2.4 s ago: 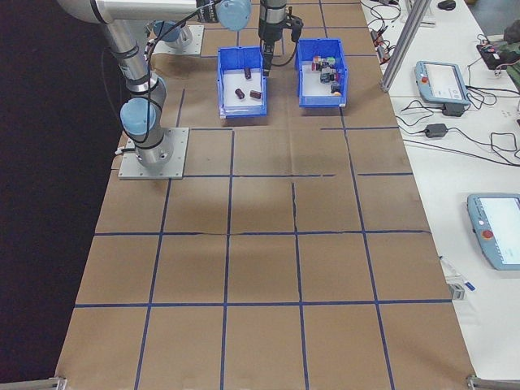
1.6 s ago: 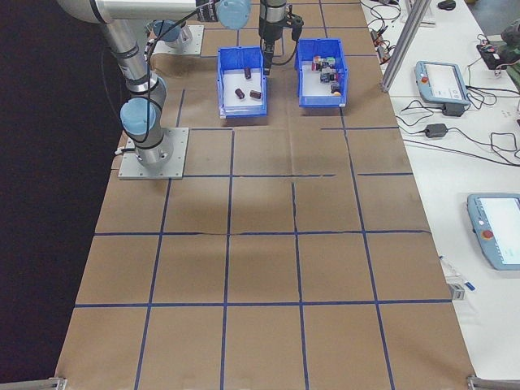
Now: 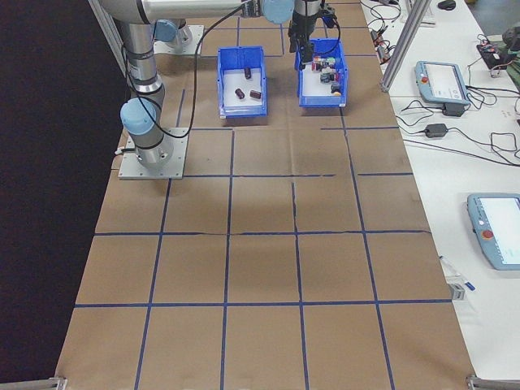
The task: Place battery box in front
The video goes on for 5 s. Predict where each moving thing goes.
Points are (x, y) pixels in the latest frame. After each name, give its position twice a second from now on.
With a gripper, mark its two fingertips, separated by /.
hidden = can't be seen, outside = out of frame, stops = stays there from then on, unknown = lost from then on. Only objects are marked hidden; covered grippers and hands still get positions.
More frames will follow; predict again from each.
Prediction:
blue bin with dark batteries: (242, 83) (242, 83) (242, 83) (242, 83) (242, 83) (242, 83) (239, 84) (240, 75) (247, 65) (255, 58) (263, 51)
blue bin with colored buttons: (322, 74) (322, 74) (322, 74) (322, 74) (322, 74) (322, 74) (322, 74) (322, 74) (329, 80) (341, 90) (353, 99)
right gripper: (304, 67)/(292, 51) (317, 55)/(297, 45) (329, 43)/(301, 39) (323, 47)/(297, 44) (318, 50)/(294, 49) (313, 54)/(290, 54) (311, 58)/(289, 58) (307, 59)/(295, 59) (311, 65)/(304, 64) (322, 74)/(315, 73) (332, 83)/(326, 83)
left gripper: outside outside (205, 44)/(227, 44) (207, 53)/(226, 53) (209, 63)/(225, 62) (212, 72)/(224, 71) (213, 71)/(221, 71) (216, 58)/(222, 57) (223, 46)/(228, 45) (231, 36)/(236, 36) (238, 27)/(244, 26)

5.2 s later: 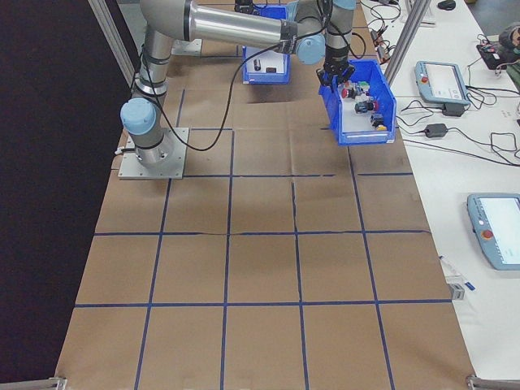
blue bin with dark batteries: (266, 47) (288, 48) (303, 54) (312, 63) (321, 73) (322, 77) stops
blue bin with colored buttons: (358, 104) (349, 121) (330, 129) (306, 132) (282, 135) (268, 128) (256, 118) (251, 103) (250, 92) stops
right gripper: (337, 87)/(331, 87) (327, 102)/(322, 102) (309, 109)/(304, 109) (285, 112)/(279, 112) (261, 114)/(255, 114) (246, 108)/(240, 108) (234, 99)/(229, 99) (229, 86)/(224, 86) (228, 75)/(222, 75) (230, 75)/(224, 75) (233, 75)/(225, 75)
left gripper: (242, 22)/(248, 22) (262, 29)/(267, 29) (275, 37)/(281, 37) (284, 47)/(290, 47) (293, 56)/(300, 56) (294, 52)/(307, 51) (292, 43)/(313, 41) (290, 24)/(302, 19) (288, 10)/(291, 2) outside outside

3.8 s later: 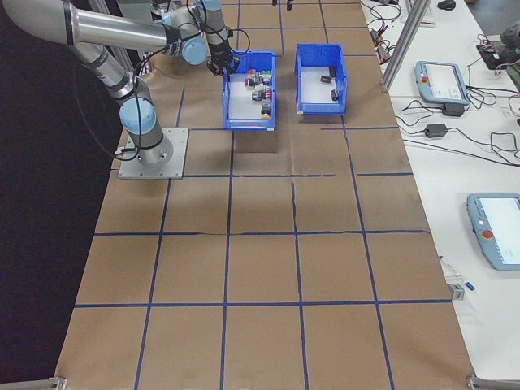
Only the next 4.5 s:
right gripper: (227, 76)/(222, 76) (229, 75)/(223, 75) (232, 75)/(224, 75) (237, 72)/(225, 72) (247, 65)/(225, 65) (262, 68)/(239, 65) (275, 73)/(256, 66) (279, 77)/(269, 68) (284, 81)/(282, 70) (283, 80)/(283, 68)

